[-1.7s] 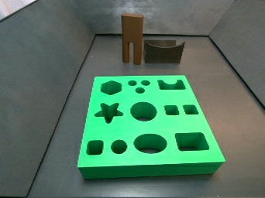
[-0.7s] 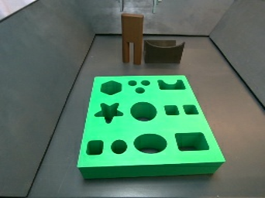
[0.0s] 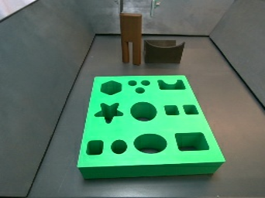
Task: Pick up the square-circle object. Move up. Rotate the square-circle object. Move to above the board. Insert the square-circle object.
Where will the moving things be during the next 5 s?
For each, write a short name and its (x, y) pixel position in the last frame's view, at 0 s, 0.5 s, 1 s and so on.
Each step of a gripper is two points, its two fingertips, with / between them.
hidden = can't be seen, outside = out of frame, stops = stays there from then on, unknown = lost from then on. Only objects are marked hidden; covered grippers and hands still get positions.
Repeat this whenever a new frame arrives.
brown square-circle peg: (131, 38) (131, 38) (132, 38) (132, 38) (132, 38) (131, 37) (130, 32) (128, 26) (127, 20) (120, 9) (116, 2)
gripper: (151, 16)/(124, 13) (151, 15)/(124, 12) (147, 22)/(121, 18) (145, 30)/(121, 25) (145, 34)/(121, 28) (138, 31)/(127, 29) (136, 32)/(125, 30) (137, 30)/(126, 27) (135, 10)/(123, 8) outside outside

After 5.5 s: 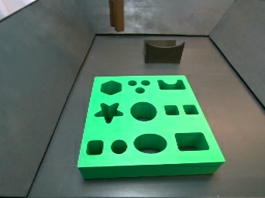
brown square-circle peg: (116, 2) (116, 2) (115, 2) (115, 2) (115, 2) (115, 2) (115, 2) (115, 13) (116, 25) (116, 33) (117, 36)
gripper: outside outside outside outside outside outside outside outside (110, 12)/(123, 13) (112, 28)/(124, 29) (112, 29)/(124, 29)

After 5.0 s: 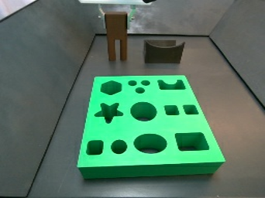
gripper: (112, 29)/(124, 29) (105, 28)/(131, 29) (103, 9)/(132, 9) (102, 3)/(130, 2) (103, 5)/(128, 1) (106, 6)/(125, 0) (111, 7)/outside (116, 7)/outside (121, 6)/outside (126, 6)/(107, 0) (129, 5)/(104, 1)

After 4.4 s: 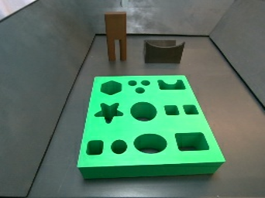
brown square-circle peg: (116, 36) (116, 36) (116, 36) (116, 36) (116, 35) (115, 32) (111, 19) (107, 5) (110, 0) (116, 0) (121, 1)
gripper: (125, 6)/(108, 0) (128, 5)/(104, 1) (130, 4)/(102, 3) (130, 7)/(101, 6) (130, 25)/(103, 24) (121, 25)/(109, 25) (116, 4)/(103, 4) outside outside outside outside

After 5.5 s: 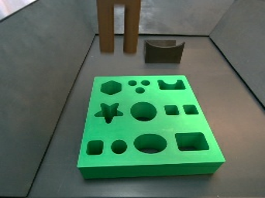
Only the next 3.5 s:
brown square-circle peg: (119, 3) (122, 40) (110, 61) (103, 92) (94, 114) (98, 109) (101, 104) (104, 110)
gripper: outside (138, 38)/(114, 36) (126, 58)/(99, 56) (119, 89)/(91, 88) (114, 111)/(81, 111) (119, 100)/(89, 100) (119, 99)/(90, 100) (118, 119)/(92, 116)

